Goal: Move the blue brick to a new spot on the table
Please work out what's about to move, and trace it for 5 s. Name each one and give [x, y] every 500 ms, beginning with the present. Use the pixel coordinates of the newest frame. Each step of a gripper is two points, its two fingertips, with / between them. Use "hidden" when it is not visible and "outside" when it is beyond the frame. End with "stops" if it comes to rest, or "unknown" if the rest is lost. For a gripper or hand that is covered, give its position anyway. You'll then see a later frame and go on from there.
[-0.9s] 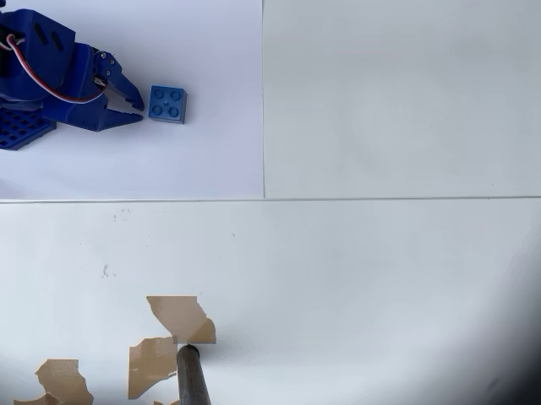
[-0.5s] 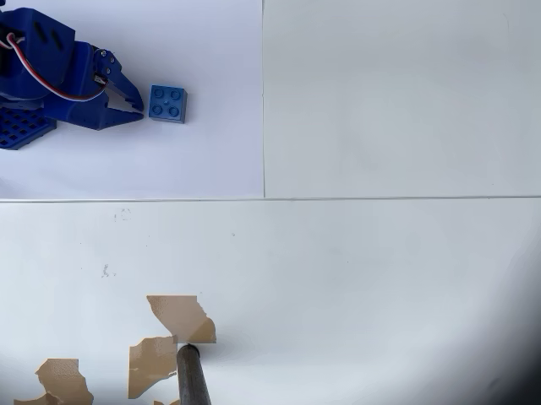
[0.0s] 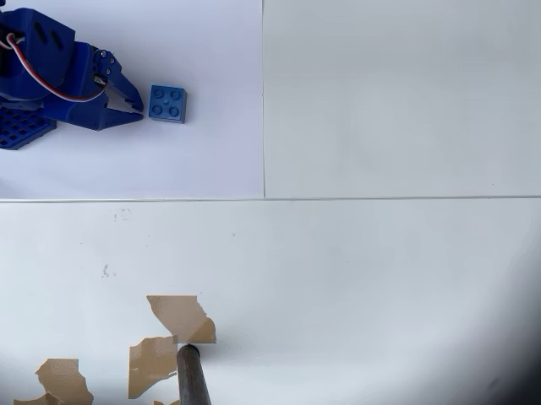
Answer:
gripper: [143, 115]/[143, 115] [143, 118]/[143, 118] [135, 114]/[135, 113] [156, 116]/[163, 80] [176, 138]/[187, 102] [184, 129]/[191, 109] [230, 131]/[239, 111] [292, 101]/[300, 80] [338, 82]/[345, 62] [333, 101]/[349, 62] [228, 65]/[231, 47]

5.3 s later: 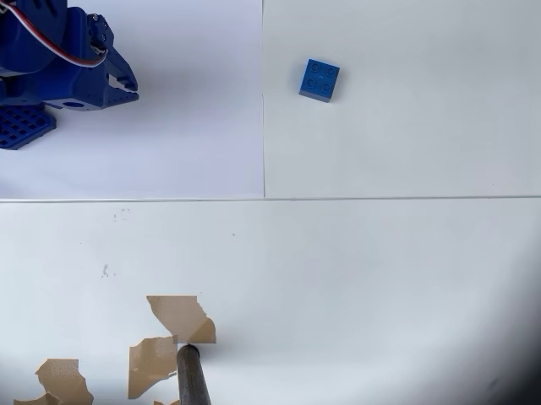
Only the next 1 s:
gripper: [139, 92]/[139, 92] [141, 107]/[141, 106] [146, 110]/[147, 100]

